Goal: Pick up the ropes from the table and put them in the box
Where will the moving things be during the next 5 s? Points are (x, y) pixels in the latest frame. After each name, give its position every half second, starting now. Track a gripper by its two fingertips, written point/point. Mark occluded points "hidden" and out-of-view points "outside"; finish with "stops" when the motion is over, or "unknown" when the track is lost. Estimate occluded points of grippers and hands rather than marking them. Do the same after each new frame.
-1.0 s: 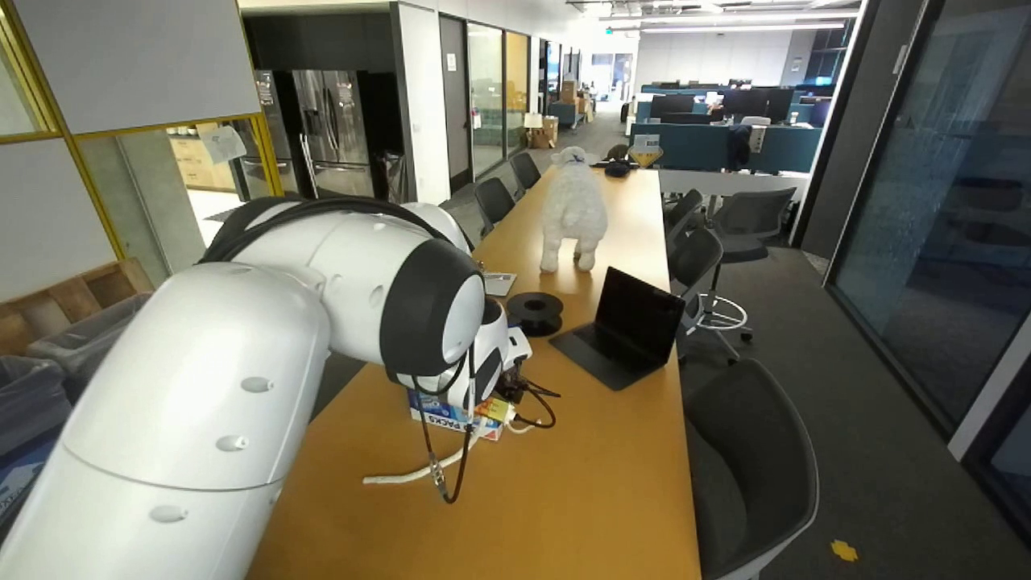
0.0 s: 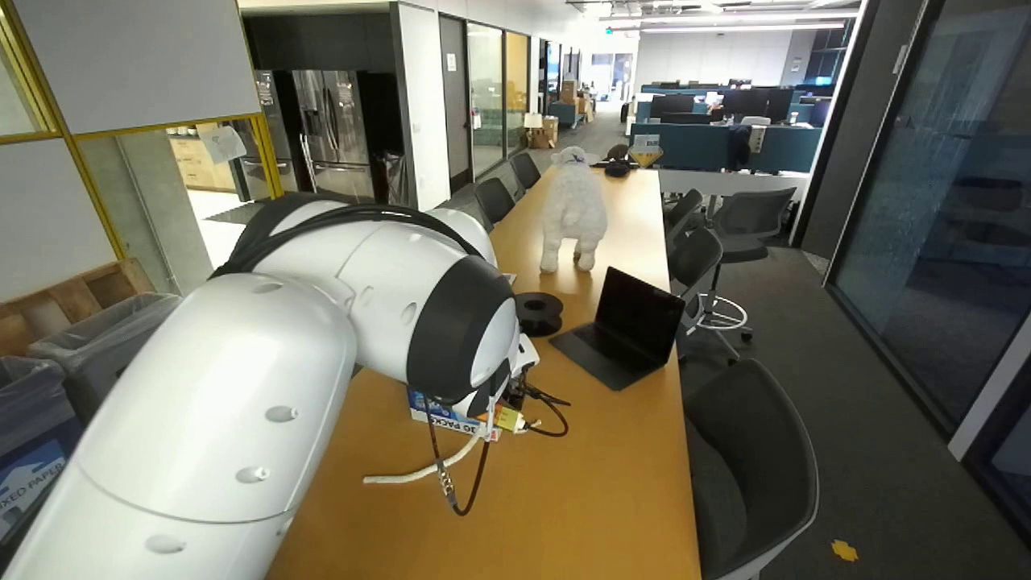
white ropes: (477, 438) (477, 438) (475, 437) (488, 407) (494, 371) (493, 332) (492, 294) (486, 286) (479, 293) (465, 303) (457, 313)
gripper: (507, 408)/(473, 397) (495, 408)/(482, 404) (488, 406)/(485, 405) (495, 371)/(492, 371) (511, 295)/(508, 295) (515, 235)/(512, 235) (501, 209)/(498, 209) (489, 204)/(486, 204) (485, 225)/(483, 225) (469, 240)/(466, 240) (459, 258)/(455, 258)

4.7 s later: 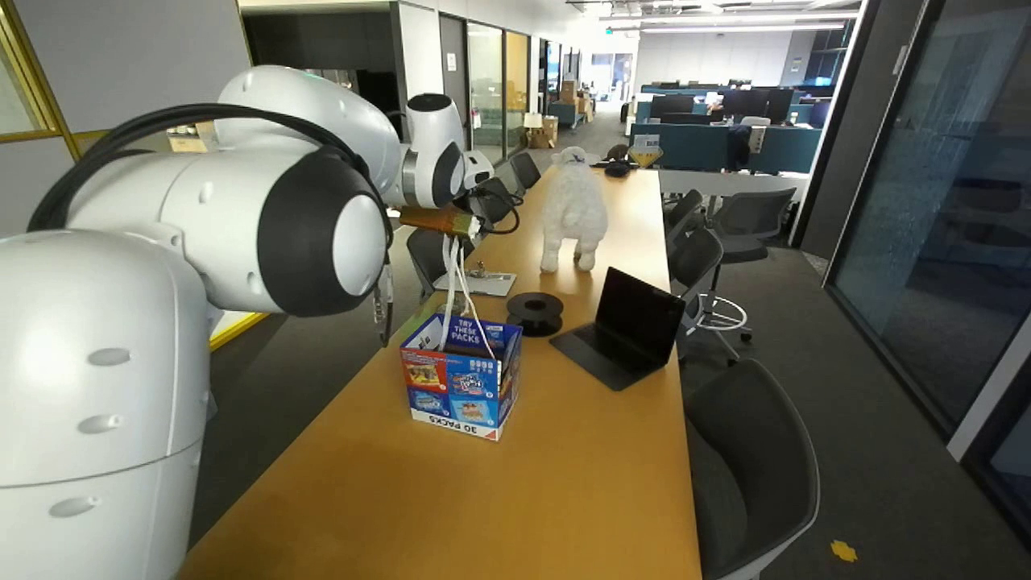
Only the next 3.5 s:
white ropes: (459, 306) (456, 316) (457, 330) (464, 344) (467, 353) (466, 359) (466, 364) hidden
gripper: (463, 245)/(460, 244) (460, 266)/(457, 266) (468, 293)/(465, 293) (474, 318)/(470, 317) (495, 328)/(470, 327) (516, 322)/(474, 324) (517, 327)/(465, 330) (487, 356)/(429, 354)

